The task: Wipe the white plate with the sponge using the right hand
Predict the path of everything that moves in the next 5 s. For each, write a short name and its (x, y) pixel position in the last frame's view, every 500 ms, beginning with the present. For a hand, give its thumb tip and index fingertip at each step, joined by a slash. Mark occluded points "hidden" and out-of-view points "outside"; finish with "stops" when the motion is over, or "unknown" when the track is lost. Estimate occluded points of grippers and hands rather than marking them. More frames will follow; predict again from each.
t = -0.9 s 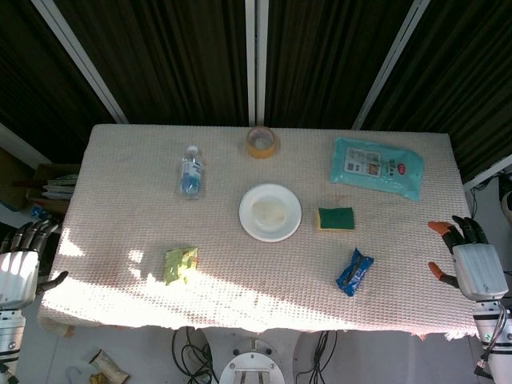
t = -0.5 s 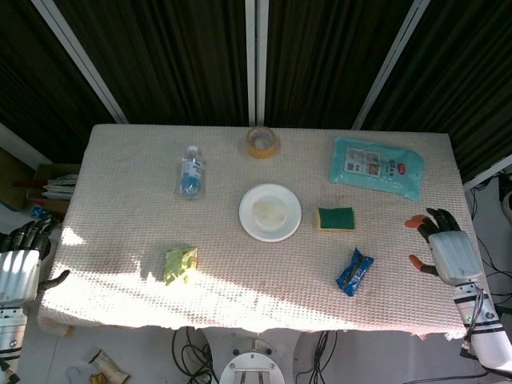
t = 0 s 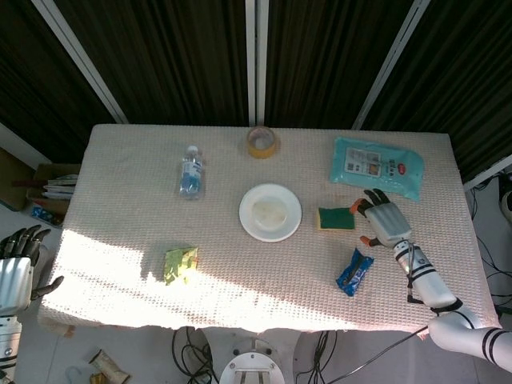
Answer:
green and yellow sponge: (336, 218) (336, 218) (336, 219) (332, 216) (299, 210) (282, 208) (283, 206) (281, 204) (282, 204) (276, 205) (270, 203)
left robot hand: (63, 278)/(50, 230) (62, 276)/(49, 229) (61, 276)/(47, 229) (59, 277)/(45, 229) (55, 277)/(41, 230) (52, 278)/(37, 231) (51, 278)/(36, 232) stops
right robot hand: (361, 238)/(350, 210) (345, 232)/(337, 210) (341, 230)/(334, 210) (336, 225)/(327, 205) (303, 221)/(292, 201) (285, 219)/(272, 200) (287, 215)/(272, 200) (287, 211)/(270, 200) (287, 211)/(270, 199) (283, 211)/(264, 200) (277, 208)/(258, 198)

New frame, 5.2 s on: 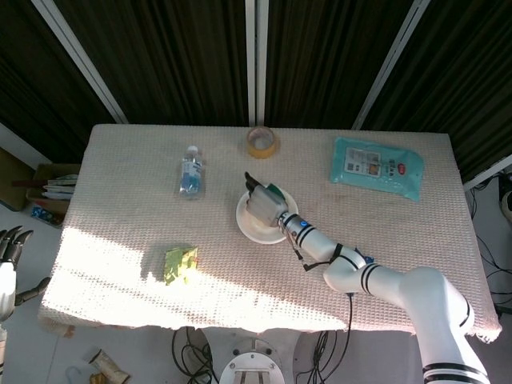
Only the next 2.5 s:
green and yellow sponge: (269, 201) (264, 202) (272, 200) (284, 202) (307, 202) (330, 217)
right robot hand: (276, 206)/(257, 196) (272, 206)/(254, 196) (280, 206)/(262, 195) (293, 208)/(275, 197) (313, 208)/(296, 195) (328, 226)/(314, 203)

